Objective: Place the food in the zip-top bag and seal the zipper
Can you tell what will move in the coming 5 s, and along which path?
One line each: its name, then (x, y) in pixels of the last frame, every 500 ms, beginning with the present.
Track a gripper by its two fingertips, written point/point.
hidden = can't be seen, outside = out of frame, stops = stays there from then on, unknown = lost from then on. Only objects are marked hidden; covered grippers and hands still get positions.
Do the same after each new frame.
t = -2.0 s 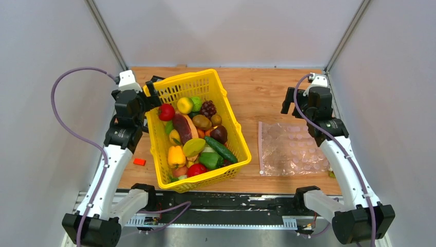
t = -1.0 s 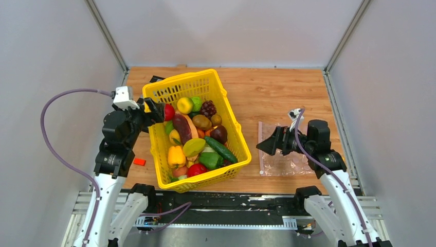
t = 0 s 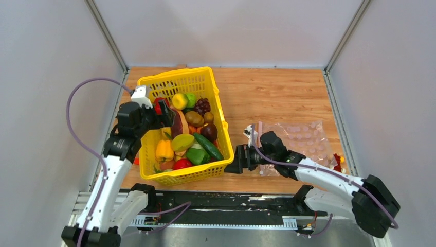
yellow plastic basket: (183, 126) (171, 115) (167, 111) stops
maroon and orange food slice: (178, 124) (166, 113) (162, 109) stops
dark green cucumber: (208, 147) (196, 132) (191, 126) stops
robot's left gripper: (155, 115)/(174, 113) (161, 107)/(178, 105) (158, 103)/(177, 102) (156, 103)/(175, 104) (165, 110)/(181, 112) (166, 111)/(182, 114) (166, 111)/(182, 115) (166, 112)/(182, 116) stops
robot's right gripper: (224, 169)/(235, 166) (210, 148)/(222, 147) (210, 142)/(222, 140) (245, 129)/(264, 129) (254, 142)/(268, 142) (257, 146)/(266, 145) (262, 145)/(262, 145) (257, 142)/(270, 141) (257, 129)/(272, 129) (265, 130)/(270, 130) (270, 133)/(270, 133)

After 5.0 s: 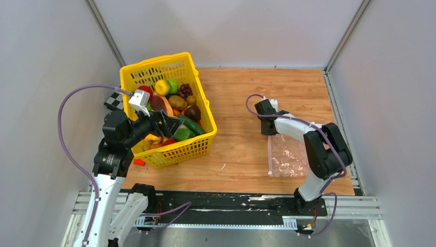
clear zip-top bag: (301, 149) (292, 145) (277, 139) (272, 145) (270, 148) (271, 149) (271, 149) (271, 149) (271, 149) (269, 149) (266, 150)
robot's left gripper: (167, 114)/(182, 119) (171, 116)/(187, 122) (214, 125)/(229, 137) (234, 138)/(246, 149) (241, 147)/(252, 157) (241, 148)/(251, 156) (239, 150)/(250, 158) (241, 149)/(252, 158) (242, 151)/(252, 158) (242, 152)/(248, 156) (245, 154)/(245, 154)
robot's right gripper: (270, 133)/(270, 133) (260, 126)/(260, 126) (250, 117)/(251, 117) (256, 123)/(256, 123) (256, 133)/(256, 133) (255, 133)/(255, 133) (254, 135)/(254, 135) stops

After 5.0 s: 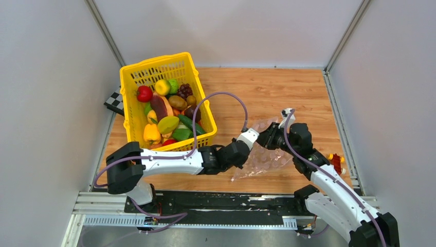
clear zip-top bag: (266, 150) (267, 148) (267, 146) (266, 144) (262, 141) (264, 138) (270, 133) (272, 126) (268, 129) (262, 128) (262, 126)
robot's left gripper: (245, 154)/(245, 154) (248, 149)/(248, 149) (248, 148)/(248, 148) (246, 144)/(246, 144) (245, 144)/(245, 144) (243, 140)/(243, 140) (241, 132)/(241, 132) (242, 123)/(242, 123) stops
robot's right gripper: (252, 137)/(254, 137) (250, 140)/(254, 140) (249, 144)/(253, 142) (249, 145)/(252, 144) (245, 143)/(249, 141) (248, 137)/(249, 136) (262, 128)/(262, 128) (262, 118)/(263, 118) (258, 128)/(260, 127) (251, 129)/(256, 129) (253, 130)/(253, 129)

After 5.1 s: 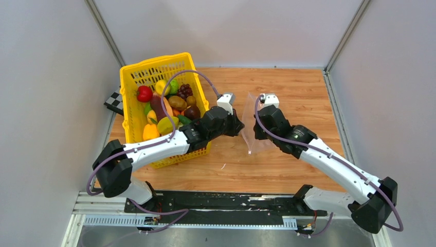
clear zip-top bag: (262, 126) (268, 122) (271, 119) (270, 118) (267, 117) (266, 118) stops
robot's left gripper: (243, 124)/(243, 124) (246, 118)/(246, 118) (235, 112)/(251, 116) (224, 98)/(243, 104) (162, 96)/(182, 93) (153, 105)/(170, 99) (153, 107)/(167, 101) (159, 105)/(162, 104) (162, 101)/(164, 101) (159, 108)/(172, 103) (170, 105)/(176, 103)
robot's right gripper: (255, 128)/(256, 128) (272, 122)/(272, 121) (269, 119)/(269, 119) (265, 117)/(266, 117) (262, 117)/(262, 117) (262, 118)/(262, 118) stops

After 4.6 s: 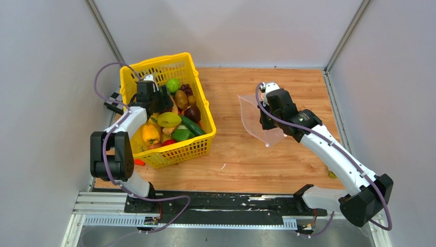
clear zip-top bag: (265, 120) (265, 120) (264, 120) (262, 116) (259, 112) (257, 111) (254, 115) (251, 120) (248, 123) (249, 123) (253, 124)
maroon and orange food slice: (168, 108) (165, 110) (161, 111) (159, 104) (176, 102) (213, 118) (225, 100) (230, 87) (231, 87) (226, 91) (222, 93)
robot's left gripper: (159, 108)/(173, 103) (172, 105)/(176, 103) (162, 103)/(166, 101) (158, 95)/(162, 94) (180, 84)/(183, 84) (225, 115)/(228, 117) (230, 87)/(233, 88) (232, 75)/(235, 75) (232, 76)/(236, 77) (225, 81)/(229, 81) (221, 83)/(226, 82)
robot's right gripper: (262, 121)/(262, 121) (261, 121)/(262, 121) (261, 121)/(261, 121) (259, 119)/(259, 119) (255, 116)/(255, 116) (253, 114)/(253, 114) (249, 117)/(249, 117) (245, 116)/(245, 117) (242, 117)/(242, 117) (243, 115)/(243, 115) (243, 112)/(243, 112)

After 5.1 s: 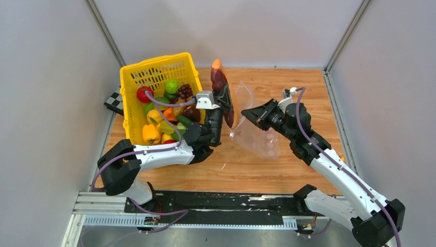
clear zip-top bag: (254, 126) (245, 119) (249, 123) (254, 127) (261, 132) stops
maroon and orange food slice: (222, 93) (234, 110) (244, 124) (254, 136) (263, 141) stops
dark green cucumber: (191, 126) (191, 126) (191, 126) (191, 126) (191, 126) (191, 126) (191, 126) (191, 125) (188, 124) (186, 121) (186, 116)
robot's left gripper: (222, 84)/(227, 83) (229, 87)/(238, 88) (221, 87)/(235, 88) (193, 84)/(215, 84) (168, 96)/(190, 96) (168, 115)/(187, 113) (177, 118)/(191, 115) (182, 116)/(189, 114) (175, 113)/(181, 111) (171, 107)/(176, 105) (165, 104)/(169, 102)
robot's right gripper: (243, 111)/(243, 112) (242, 107)/(242, 107) (243, 113)/(244, 113) (251, 112)/(251, 112) (253, 117)/(254, 117) (253, 119)/(254, 119) (253, 120)/(253, 120) stops

